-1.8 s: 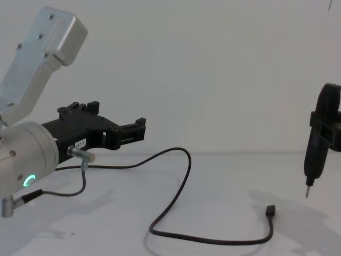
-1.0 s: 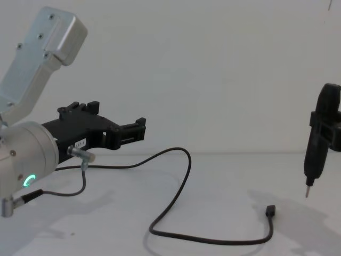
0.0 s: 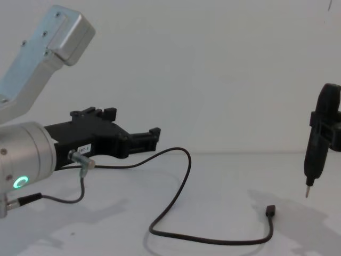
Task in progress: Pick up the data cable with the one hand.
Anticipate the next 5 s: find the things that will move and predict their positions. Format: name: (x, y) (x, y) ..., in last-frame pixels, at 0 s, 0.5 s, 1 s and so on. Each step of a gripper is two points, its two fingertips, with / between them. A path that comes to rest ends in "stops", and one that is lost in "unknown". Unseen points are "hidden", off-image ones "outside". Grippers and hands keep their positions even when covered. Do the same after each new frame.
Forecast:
black data cable: (180, 195) (180, 195) (180, 195) (180, 195) (180, 195) (180, 195) (177, 195) (172, 193) (167, 190) (166, 183) (166, 177)
black voltage tester pen: (321, 135) (321, 135) (321, 135) (321, 135) (321, 135) (321, 135) (321, 135) (321, 135) (323, 132) (329, 117) (335, 101)
left gripper: (112, 112)/(157, 133) (132, 127)/(173, 157) (153, 143)/(190, 181) (171, 160)/(207, 203) (187, 182)/(225, 224) (202, 203)/(243, 244) (214, 218)/(250, 253) (221, 226)/(240, 246) (225, 229)/(231, 237) (220, 212)/(225, 220) (214, 196)/(219, 204)
right gripper: (314, 119)/(328, 117) (314, 119)/(328, 117) (314, 119)/(328, 117) (314, 119)/(328, 117) (314, 119)/(328, 117) (314, 119)/(328, 117) (314, 119)/(328, 117) (314, 119)/(328, 117) (316, 116)/(329, 114) (324, 98)/(335, 98) (333, 80)/(340, 83)

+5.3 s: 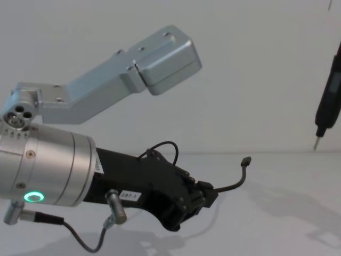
black data cable: (164, 171) (165, 169) (176, 170) (179, 170) (182, 170) stops
black voltage tester pen: (334, 87) (326, 62) (314, 61) (312, 70) (310, 80) (311, 82) stops
left gripper: (210, 188)/(215, 196) (213, 184)/(217, 193) (232, 183)/(237, 192) (237, 183)/(241, 192) (241, 182)/(246, 192) stops
right gripper: (335, 65)/(340, 68) (329, 38)/(340, 41) (316, 41)/(329, 44) (313, 51)/(326, 53) (309, 61)/(322, 63) (309, 63)/(322, 66) stops

